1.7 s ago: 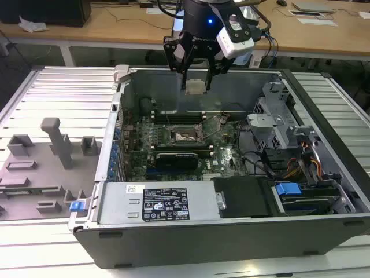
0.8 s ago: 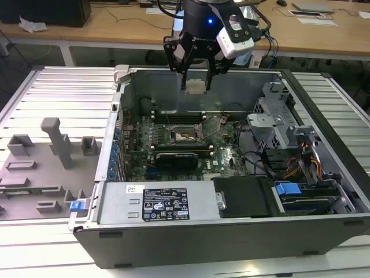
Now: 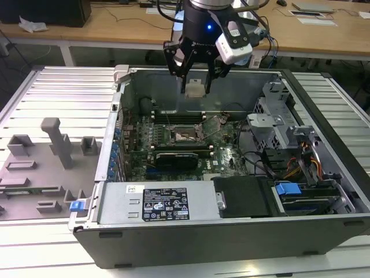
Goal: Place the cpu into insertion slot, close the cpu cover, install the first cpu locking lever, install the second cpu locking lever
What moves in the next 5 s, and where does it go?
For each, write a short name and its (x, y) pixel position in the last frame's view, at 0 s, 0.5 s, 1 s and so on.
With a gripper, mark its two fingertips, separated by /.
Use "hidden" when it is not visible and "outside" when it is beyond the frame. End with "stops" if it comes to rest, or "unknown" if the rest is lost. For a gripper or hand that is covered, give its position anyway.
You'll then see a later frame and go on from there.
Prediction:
silver square CPU: (195, 90) (194, 94) (193, 97) (192, 100) (192, 104) (191, 108) (190, 110) stops
gripper: (205, 92)/(184, 91) (204, 95)/(184, 94) (204, 99)/(184, 99) (202, 102)/(183, 101) (201, 105)/(182, 105) (200, 109)/(181, 108) (200, 111)/(181, 110) (200, 113)/(182, 111) (201, 114)/(182, 111) stops

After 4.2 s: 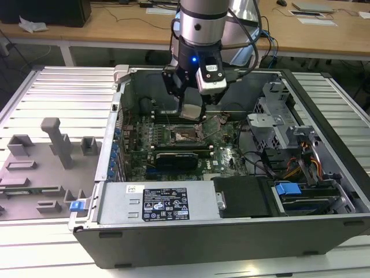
gripper: (201, 115)/(183, 110) (201, 116)/(183, 110) (201, 117)/(184, 110) (201, 117)/(185, 110) (201, 118)/(186, 110) (201, 119)/(187, 110) (200, 121)/(188, 110) (200, 122)/(190, 111) (199, 124)/(191, 112) (198, 125)/(192, 113) (197, 127)/(193, 115)

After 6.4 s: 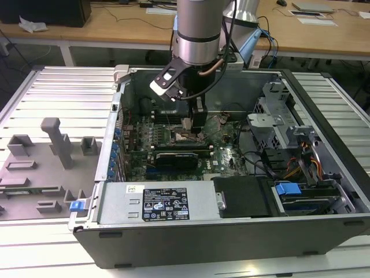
silver square CPU: (192, 123) (192, 124) (191, 125) (191, 126) (189, 127) (188, 128) (187, 129) (186, 131) stops
gripper: (195, 132)/(193, 119) (194, 133)/(192, 120) (194, 133)/(192, 121) (193, 135)/(191, 123) (191, 135)/(189, 123) (190, 136)/(188, 124) (188, 136)/(187, 124) (188, 137)/(186, 125) (188, 139)/(186, 127) stops

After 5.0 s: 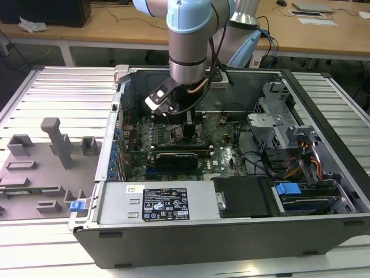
gripper: (187, 140)/(186, 128) (187, 141)/(185, 129) (187, 141)/(185, 128) (187, 141)/(185, 127) (187, 139)/(186, 125) (187, 138)/(186, 124) (187, 135)/(186, 128) (187, 131)/(187, 131) (187, 130)/(187, 129) (187, 125)/(187, 124) (188, 121)/(188, 121)

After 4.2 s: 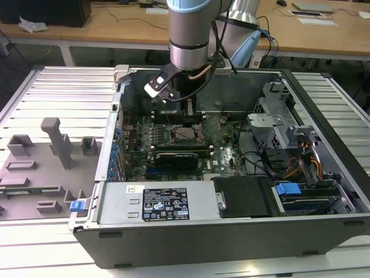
gripper: (187, 128)/(187, 127) (188, 123)/(188, 123) (188, 120)/(188, 120) (188, 120)/(188, 120) (188, 120)/(188, 120) (190, 120)/(190, 120) (195, 120)/(194, 120) (198, 120)/(198, 120) (202, 120)/(202, 120) (207, 120)/(207, 120) (211, 120)/(211, 120)

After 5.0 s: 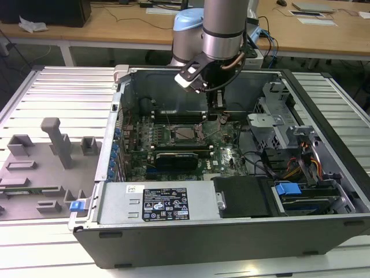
metal CPU socket cover: (210, 126) (210, 126) (210, 126) (210, 126) (210, 126) (210, 126) (210, 126) (207, 126) (204, 126) (202, 125) (194, 129)
gripper: (211, 120)/(211, 120) (215, 120)/(214, 120) (221, 120)/(221, 120) (227, 120)/(227, 120) (227, 120)/(227, 120) (226, 122)/(226, 122) (225, 123)/(225, 123) (218, 124)/(218, 124) (217, 124)/(217, 124) (213, 124)/(213, 124) (207, 124)/(207, 124)

